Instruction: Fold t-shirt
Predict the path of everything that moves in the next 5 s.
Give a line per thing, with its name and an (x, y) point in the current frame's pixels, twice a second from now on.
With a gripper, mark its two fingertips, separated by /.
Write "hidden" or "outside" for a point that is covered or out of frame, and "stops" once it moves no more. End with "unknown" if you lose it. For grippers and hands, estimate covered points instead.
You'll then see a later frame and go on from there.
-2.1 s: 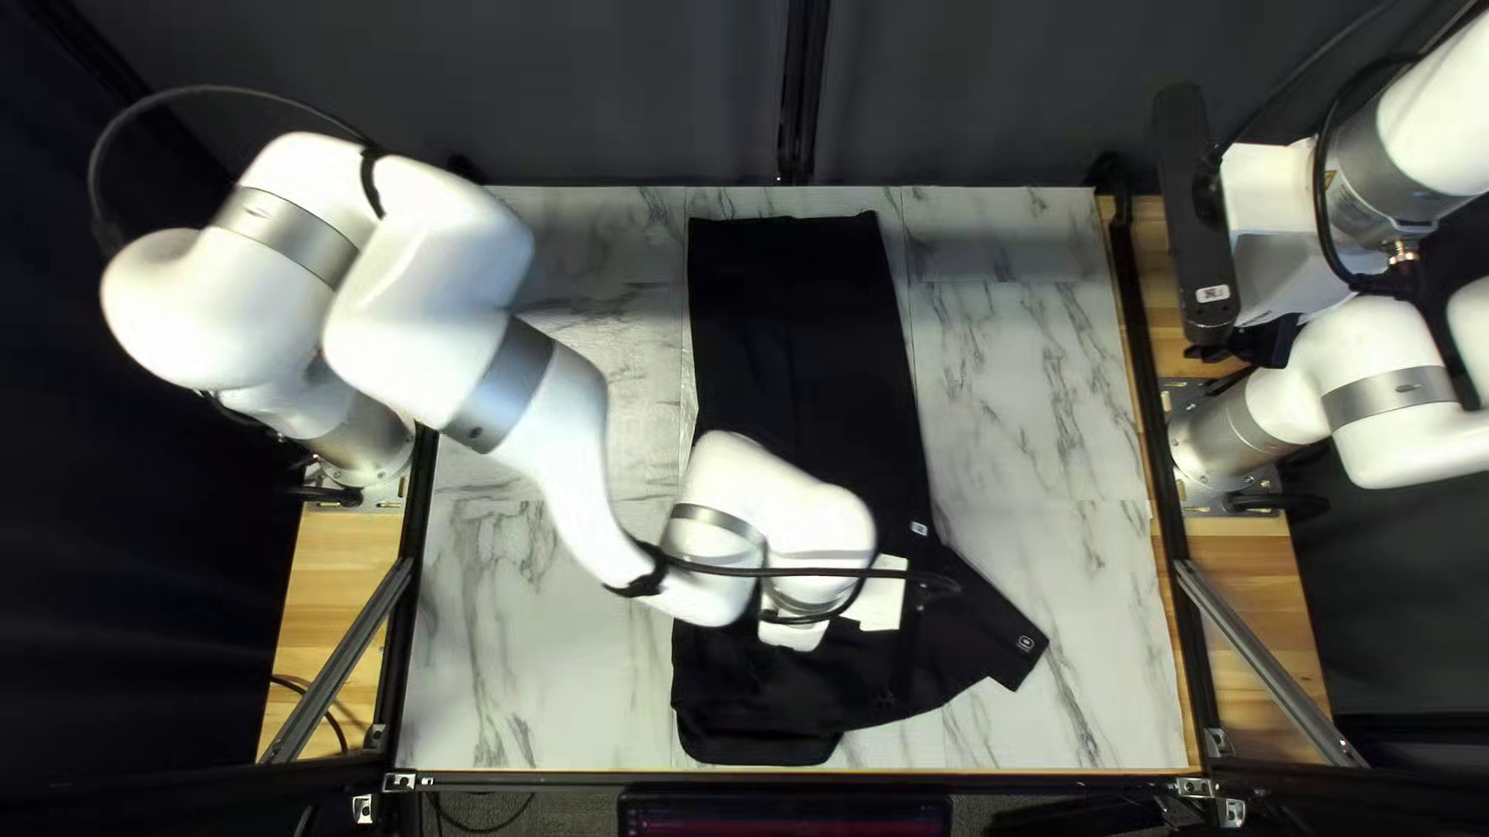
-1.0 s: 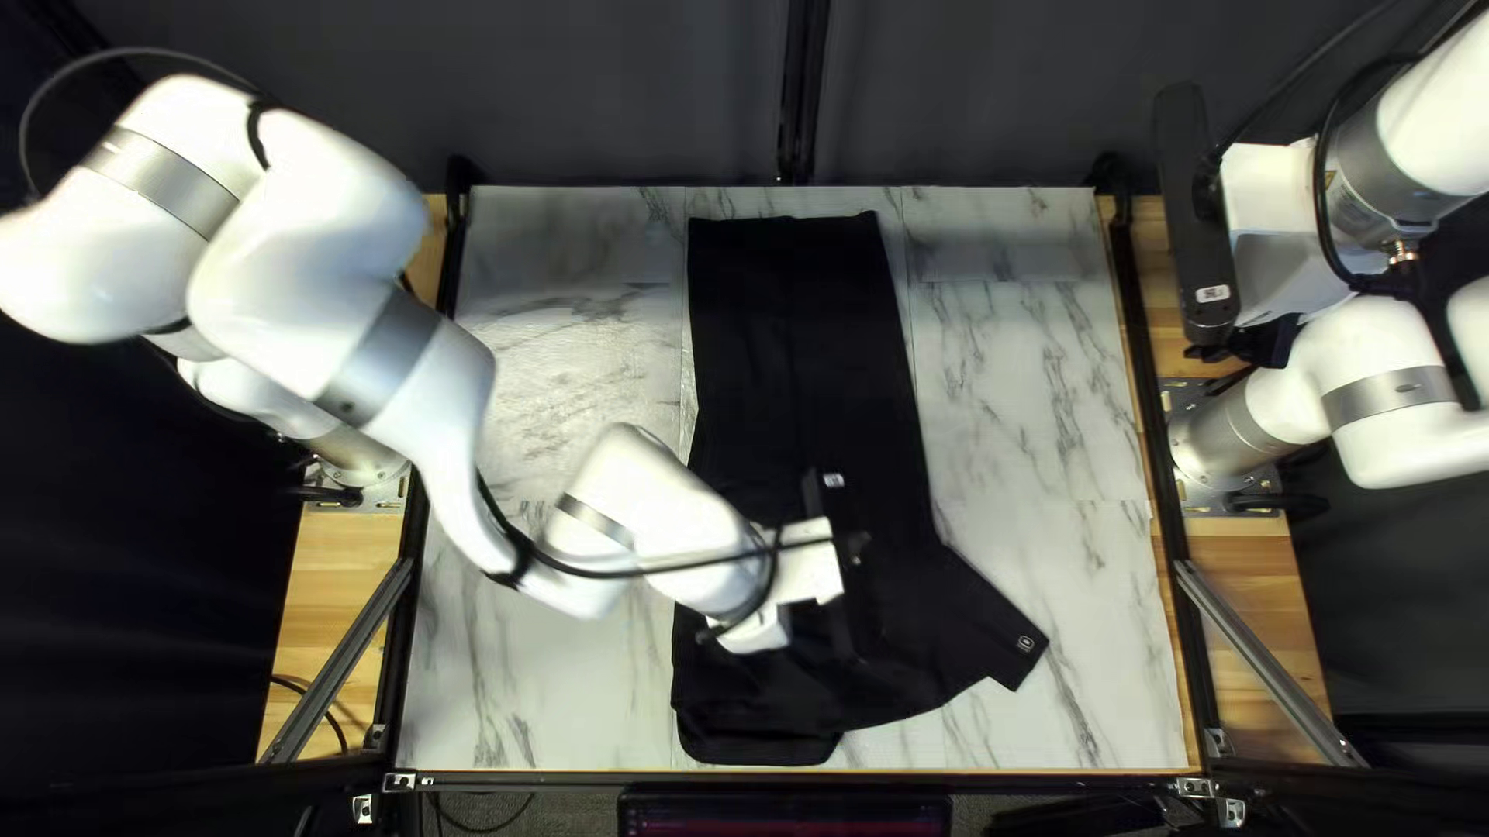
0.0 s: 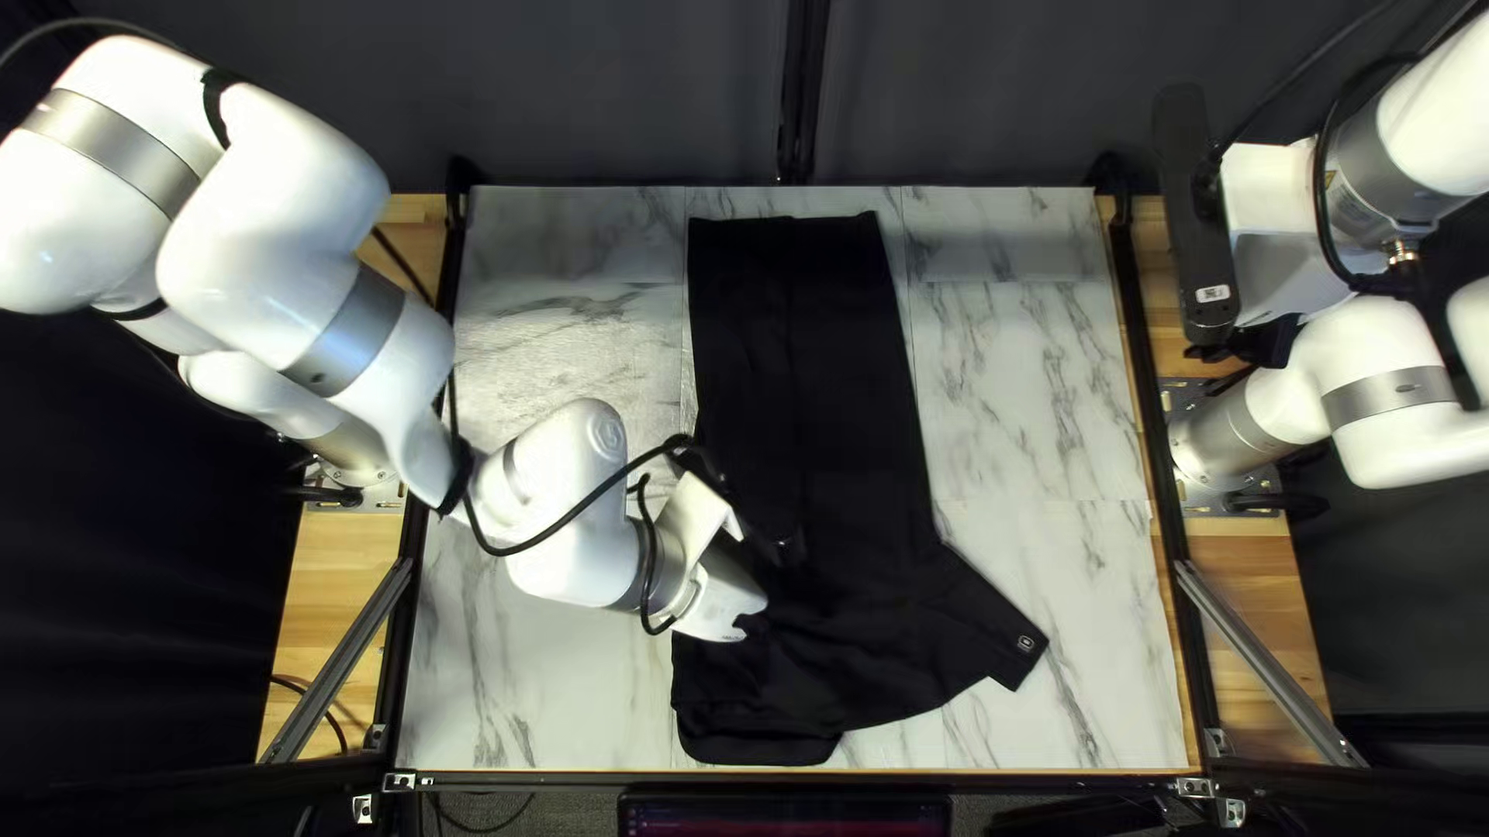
left gripper: (765, 632)/(763, 621) (745, 610)/(745, 598) (757, 639)/(762, 630) (765, 664)/(785, 612) (703, 595)/(735, 544) (573, 427)/(608, 373) (373, 258)/(425, 176) (270, 190)/(334, 88) stops
right gripper: (1201, 314)/(1187, 214) (1201, 314)/(1187, 214) (1201, 314)/(1187, 214) (1201, 314)/(1187, 214) (1201, 314)/(1187, 214) (1201, 314)/(1187, 214) (1201, 314)/(1187, 214) (1199, 315)/(1185, 216) (1196, 318)/(1182, 218) (1036, 450)/(1017, 359) (898, 597)/(869, 519)

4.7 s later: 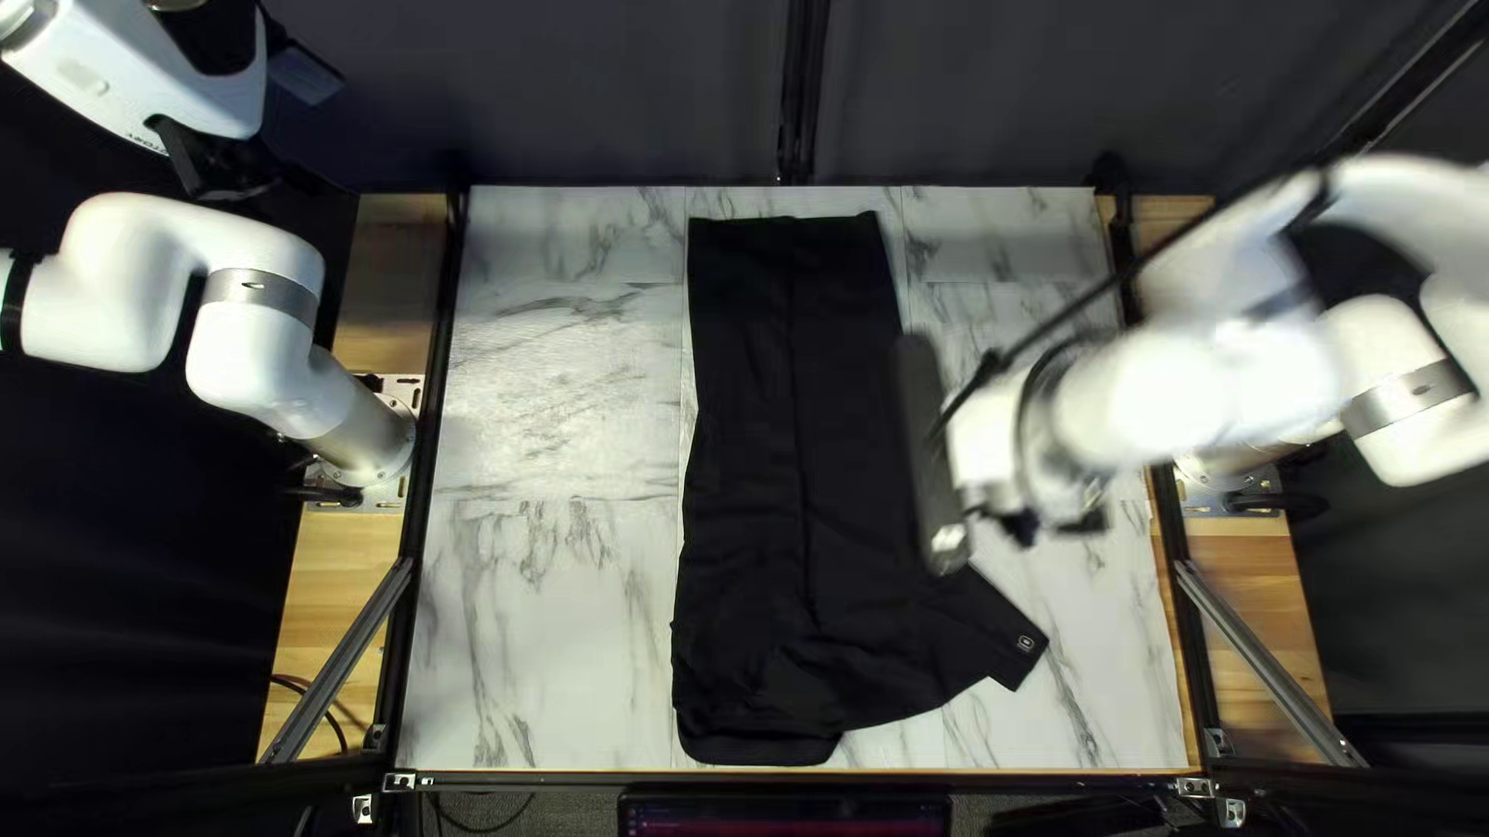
right gripper: (968, 507)/(947, 418) (863, 642)/(830, 570) (847, 644)/(810, 581) (835, 637)/(800, 579) (821, 635)/(786, 577) (790, 610)/(782, 599) (805, 616)/(798, 607) (822, 626)/(788, 576) (817, 625)/(777, 567) (801, 620)/(771, 577) (780, 606)/(773, 597)

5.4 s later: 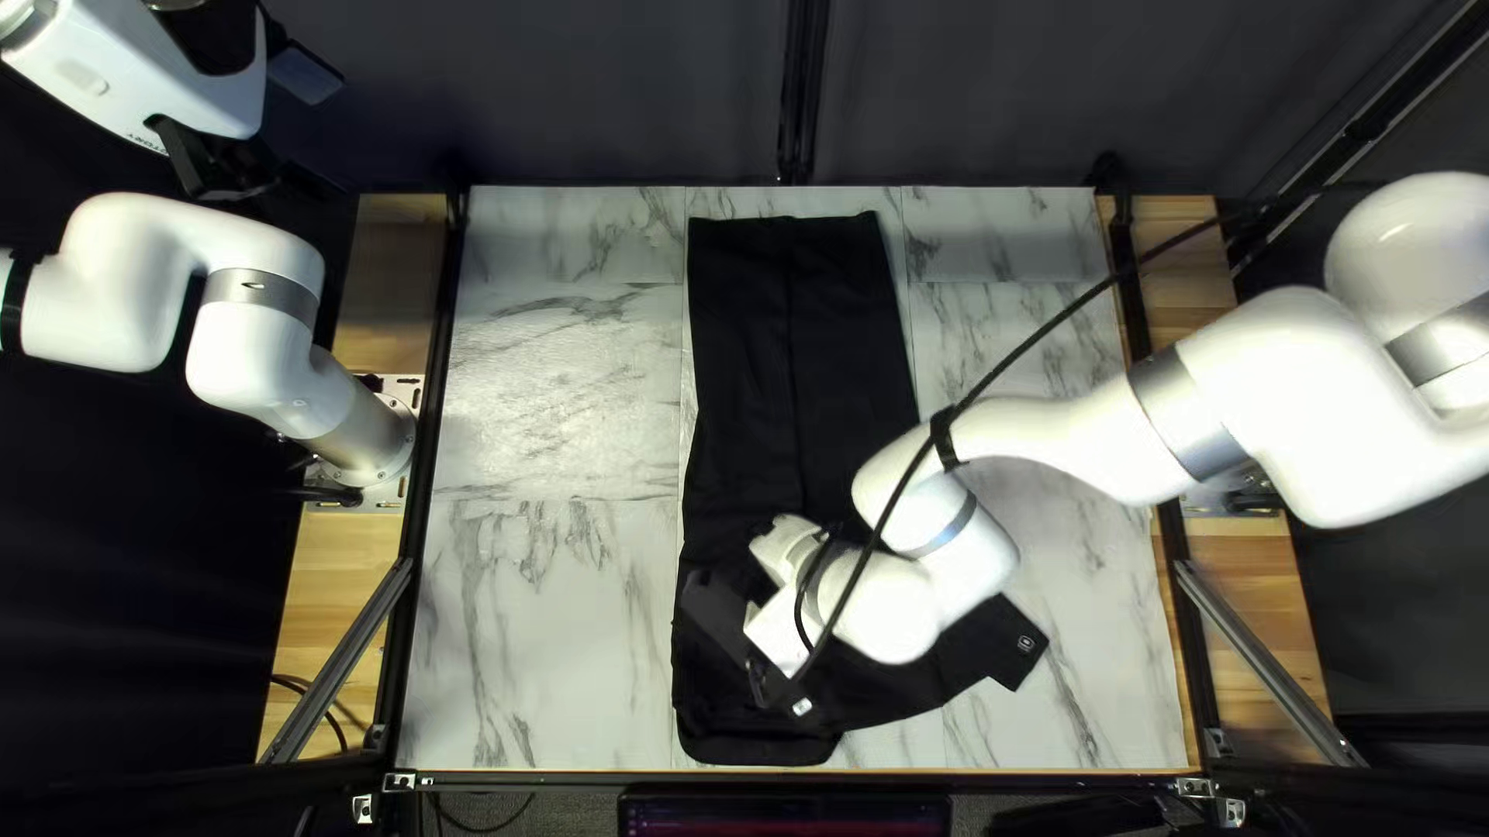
right gripper: (768, 563)/(761, 553) (741, 504)/(734, 495) (775, 503)/(768, 494) (765, 548)/(741, 514) (746, 585)/(714, 541) (754, 564)/(747, 554) (768, 534)/(758, 521) (799, 587)/(757, 527) (827, 652)/(786, 590) (857, 640)/(819, 575) (840, 595)/(807, 531)

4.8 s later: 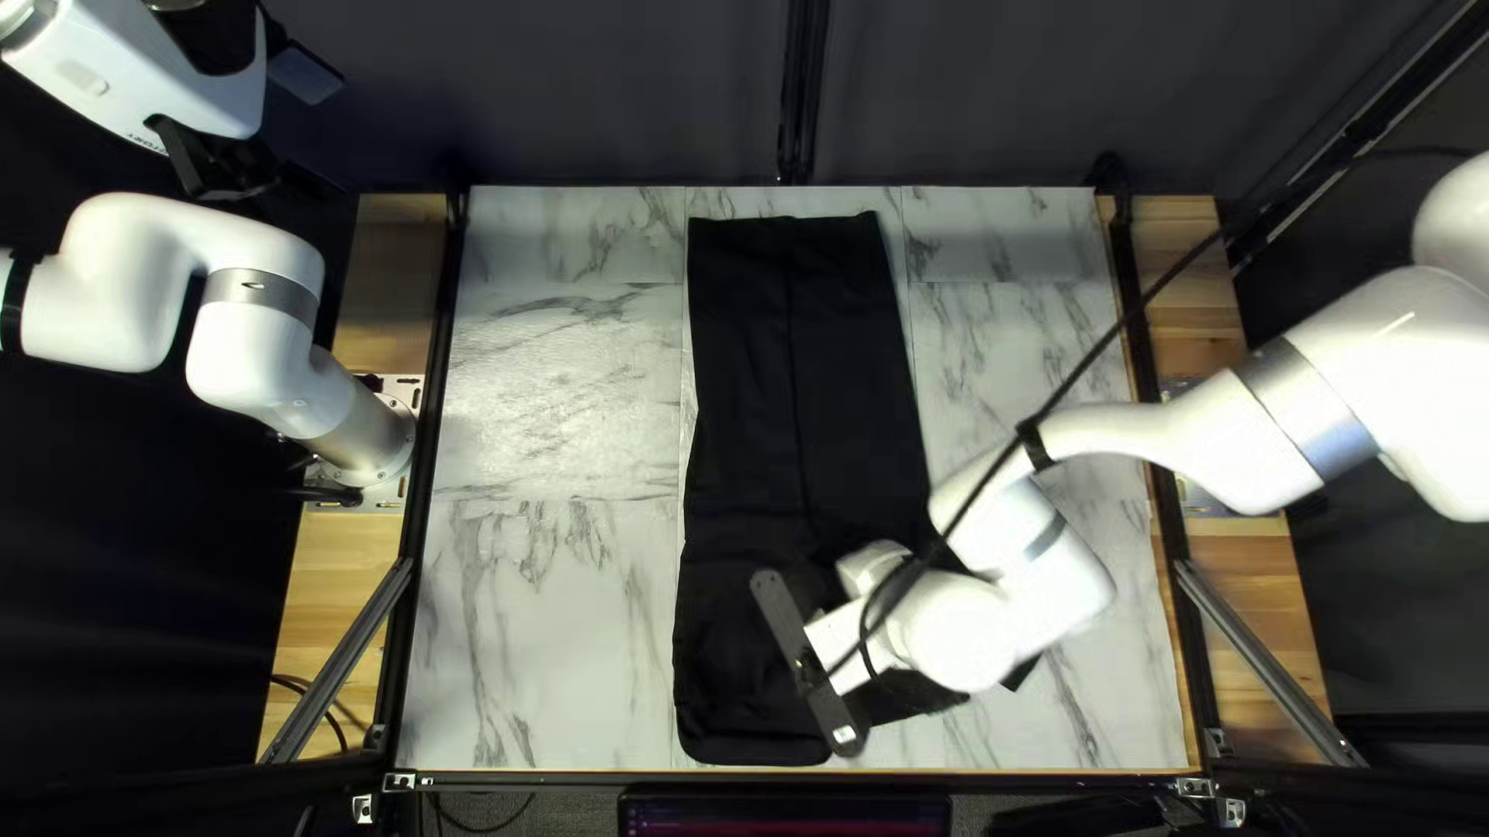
right gripper: (849, 618)/(814, 556) (822, 544)/(792, 478) (785, 500)/(772, 472) (768, 493)/(761, 482) (778, 503)/(767, 482) (822, 527)/(790, 460) (924, 498)/(887, 422) (1098, 395)/(1054, 289) (1158, 335)/(1122, 225) (1217, 274)/(1191, 161) (1231, 256)/(1212, 135)

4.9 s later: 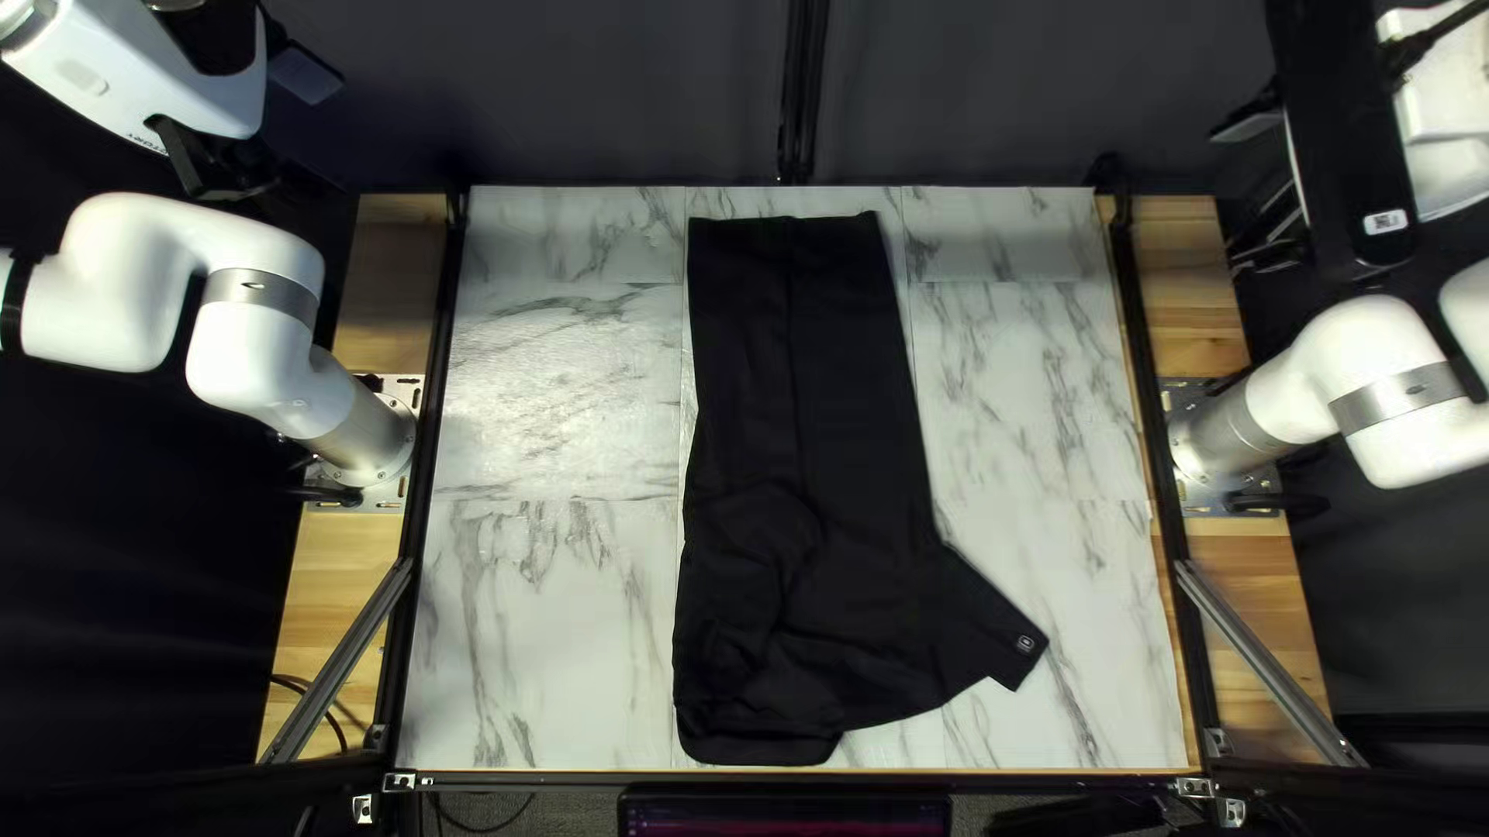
left gripper: (270, 188)/(333, 88) (270, 188)/(333, 88) (270, 188)/(333, 88) (270, 188)/(333, 88) (270, 188)/(333, 88) (270, 188)/(333, 88) (492, 255)/(522, 167) (754, 320)/(778, 253) (801, 329)/(841, 277) (833, 370)/(843, 292) (844, 352)/(845, 267)

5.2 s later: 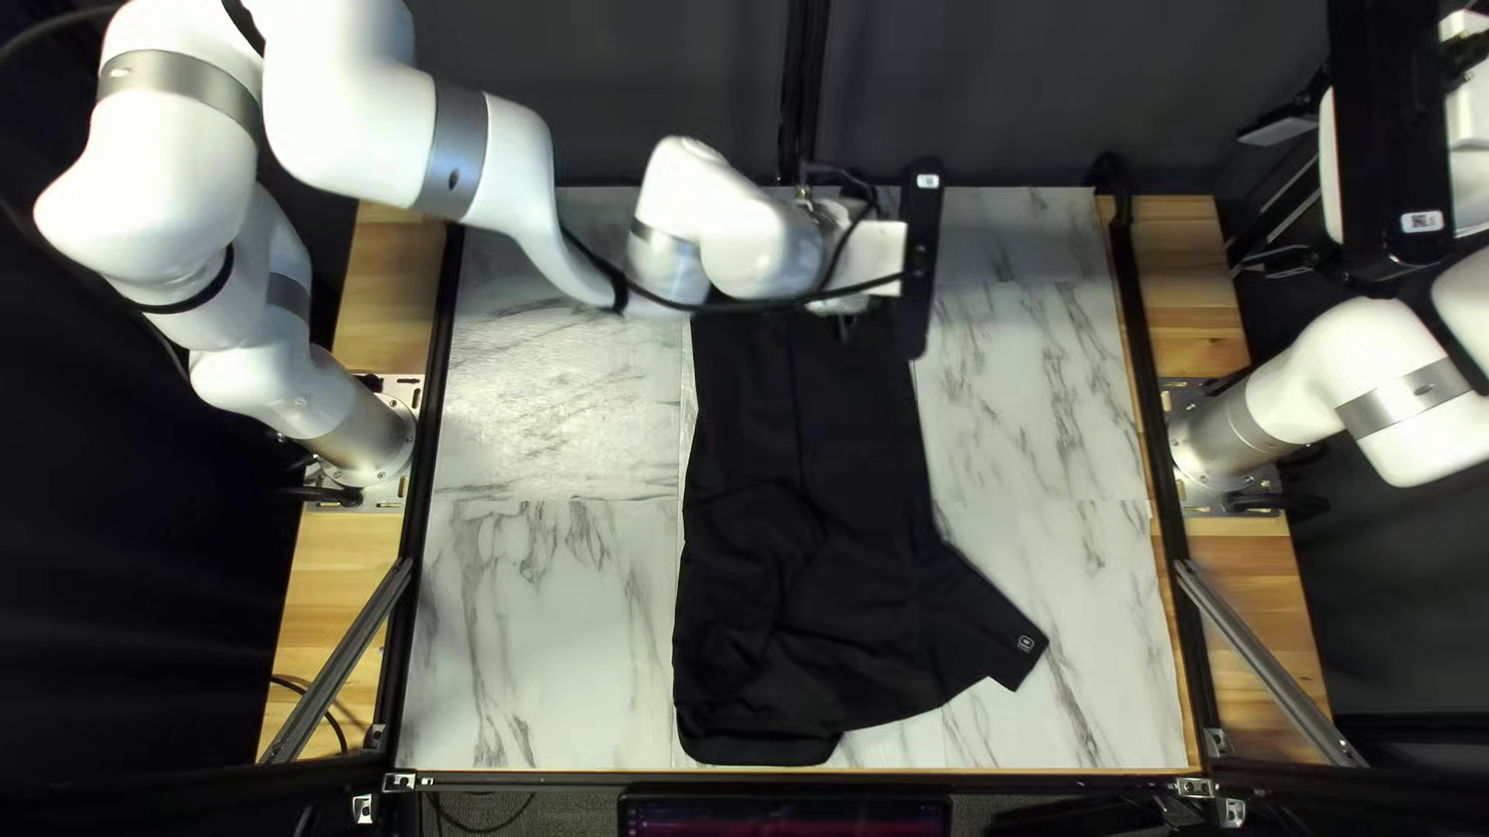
left gripper: (845, 337)/(847, 253) (820, 263)/(845, 184) (823, 252)/(854, 183) (807, 229)/(842, 167) (807, 225)/(842, 165) (827, 225)/(862, 169) (836, 224)/(871, 170) (839, 218)/(871, 168) (843, 205)/(859, 182) (825, 180)/(834, 169) (779, 158)/(789, 146)

